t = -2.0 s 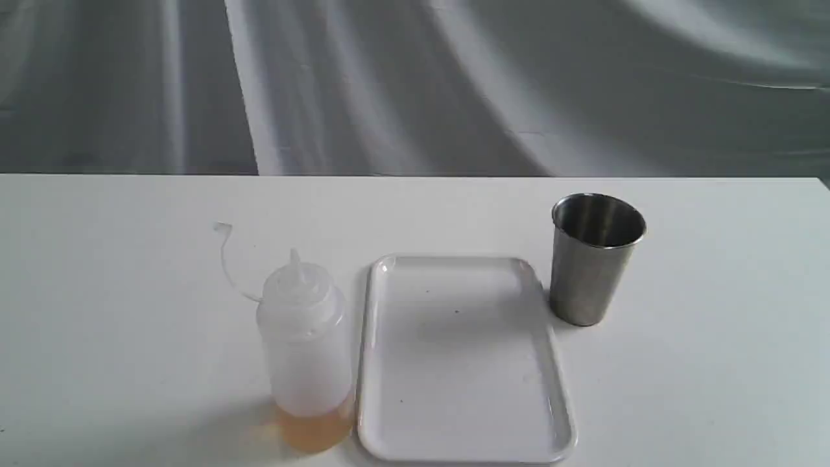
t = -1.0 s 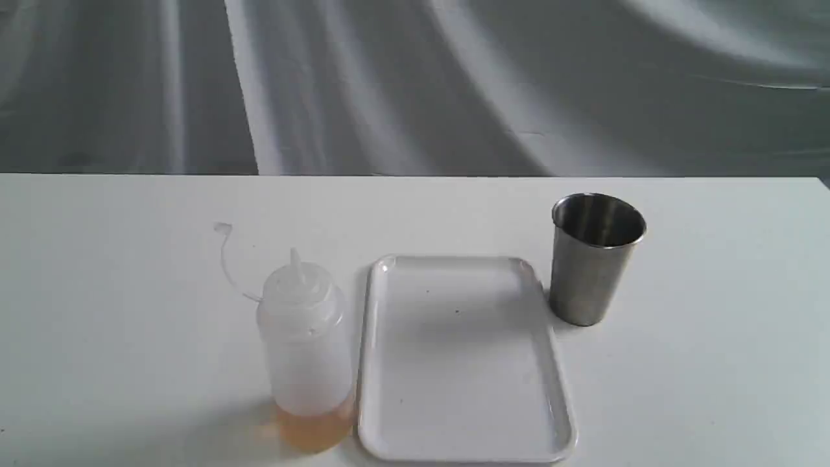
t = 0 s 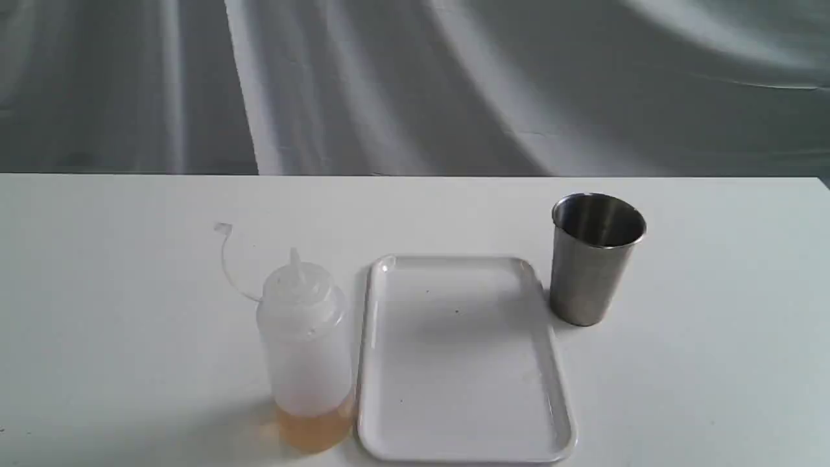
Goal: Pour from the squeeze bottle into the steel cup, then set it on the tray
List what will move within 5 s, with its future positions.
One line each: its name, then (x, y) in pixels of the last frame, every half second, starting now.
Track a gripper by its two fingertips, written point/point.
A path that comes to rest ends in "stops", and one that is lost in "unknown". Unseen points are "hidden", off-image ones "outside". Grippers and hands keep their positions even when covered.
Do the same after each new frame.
translucent squeeze bottle with amber liquid: (306, 355) (306, 355) (306, 355) (306, 355) (306, 355) (306, 355) (306, 355) (306, 355) (306, 351) (305, 342) (306, 336)
robot's right gripper: outside outside (564, 238)/(564, 238) (361, 386)/(361, 386) (328, 435)/(328, 435) outside/(368, 399) outside/(385, 409) (309, 447)/(398, 378) (269, 379)/(356, 322) (253, 365)/(337, 311) (264, 357)/(325, 317)

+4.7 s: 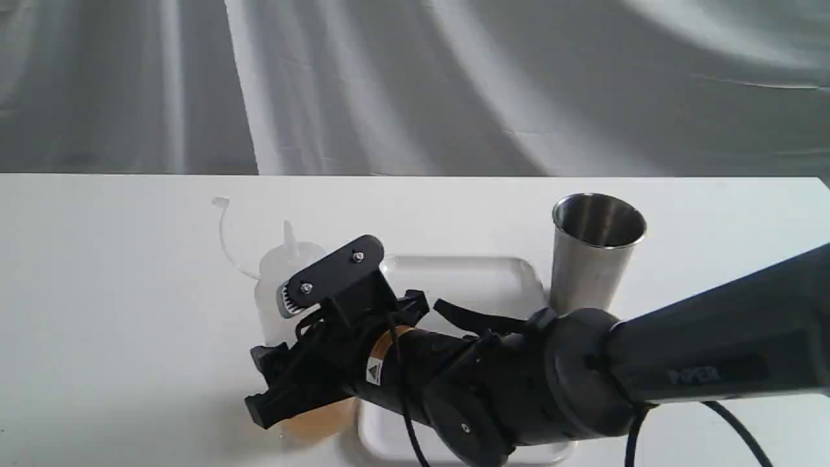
translucent squeeze bottle with amber liquid: (305, 337) (306, 325) (336, 298) (512, 258) (753, 193) (825, 153) (821, 129) (806, 111) (783, 170) (778, 168) (752, 175)
robot's right gripper: (259, 360)/(331, 315) (261, 358)/(323, 318) (262, 310)/(330, 268) (428, 292)/(494, 246) (758, 235)/outside (809, 198)/outside (824, 179)/outside (781, 149)/outside (747, 200)/(818, 148) (754, 216)/(820, 164) (709, 202)/(764, 147)

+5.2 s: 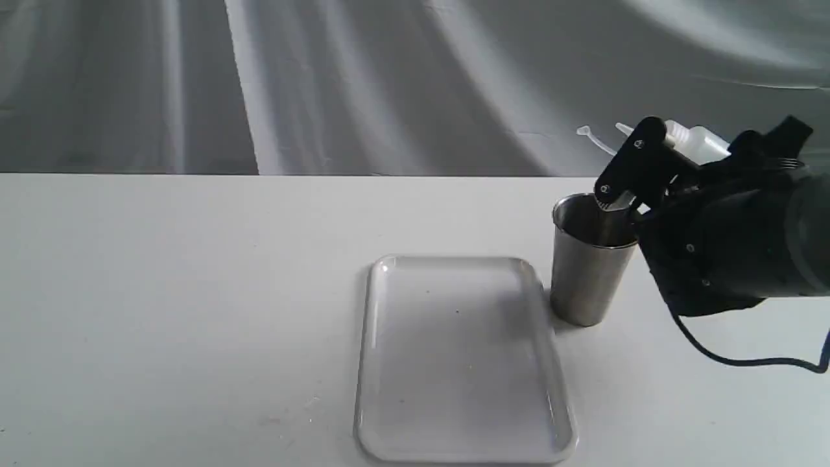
translucent squeeze bottle with amber liquid: (737, 180) (744, 171) (737, 166) (741, 158) (743, 161) (748, 158) (755, 143) stops
robot's right gripper: (710, 213)/(761, 158) (721, 207)/(773, 149) (714, 206)/(764, 148) (723, 199)/(769, 137) (742, 200)/(769, 130) (749, 199)/(764, 126) (774, 176)/(778, 98) (782, 175)/(770, 99) (787, 175)/(765, 100) stops

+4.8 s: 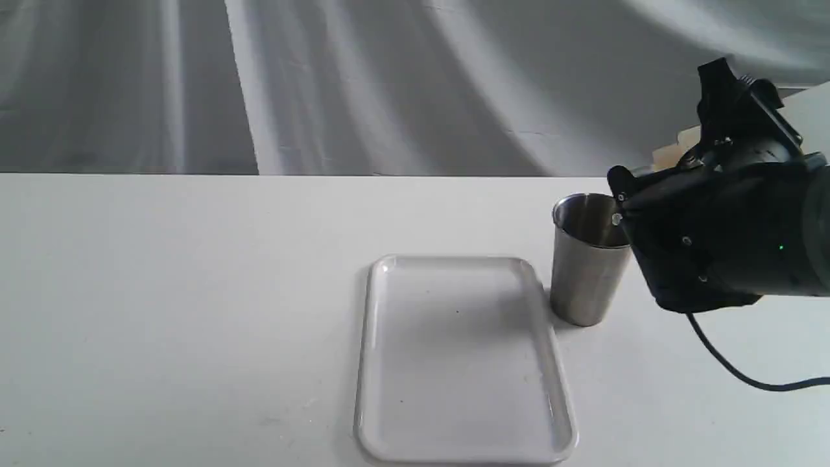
translucent squeeze bottle with amber liquid: (753, 143) (753, 143) (752, 143) (767, 121) (782, 99) (798, 78) (761, 45) (632, 45) (542, 49) (433, 184) (440, 217)
robot's right gripper: (790, 174)/(763, 101) (790, 174)/(762, 101) (791, 174)/(761, 101) (781, 176)/(772, 99) (767, 163)/(803, 88) (807, 81)/outside (824, 0)/outside (592, 33)/(683, 0) (497, 32)/(570, 15) (391, 196)/(452, 179) (400, 236)/(460, 214)

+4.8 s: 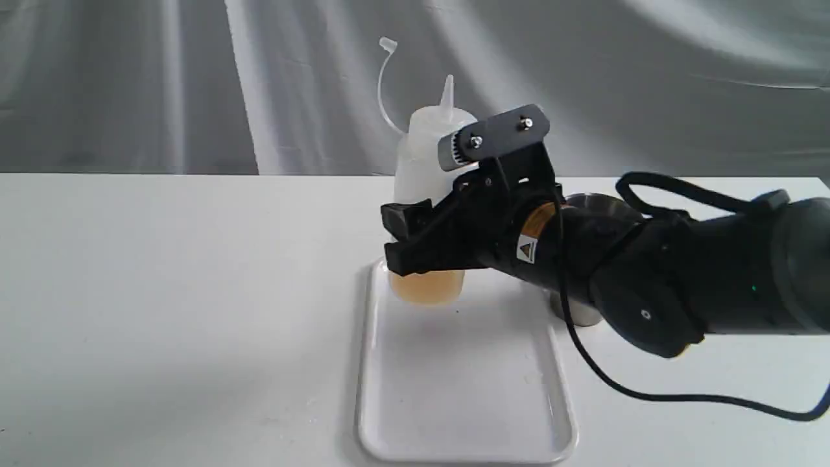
translucent squeeze bottle with amber liquid: (433, 198) (451, 244) (458, 271) (457, 279) (457, 287) (456, 294) (456, 304) stops
robot's right gripper: (388, 215)/(447, 192) (412, 252)/(472, 227) (417, 281)/(475, 258) (421, 291)/(479, 269) (419, 301)/(476, 280) (418, 303)/(475, 281) (412, 293)/(488, 262) (465, 108)/(568, 59) (774, 48)/(804, 31) outside outside

